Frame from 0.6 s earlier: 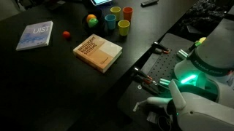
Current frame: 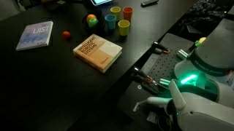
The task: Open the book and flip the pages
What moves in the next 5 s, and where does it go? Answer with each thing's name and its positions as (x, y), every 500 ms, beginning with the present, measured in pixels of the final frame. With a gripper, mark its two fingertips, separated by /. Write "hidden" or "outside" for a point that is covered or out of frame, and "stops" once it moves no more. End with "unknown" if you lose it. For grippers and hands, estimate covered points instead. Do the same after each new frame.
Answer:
orange and white hardcover book: (98, 53) (98, 53) (98, 53) (98, 53) (98, 53) (98, 53) (97, 53) (97, 52) (96, 52) (95, 51) (87, 55)
gripper: outside outside/(133, 6) (134, 19)/(122, 27) (132, 34)/(120, 39) (123, 42)/(111, 45) (119, 48)/(108, 52) (117, 48)/(107, 52) (114, 46)/(105, 52) (109, 41)/(98, 48) (98, 41)/(84, 44) (86, 46)/(68, 49)

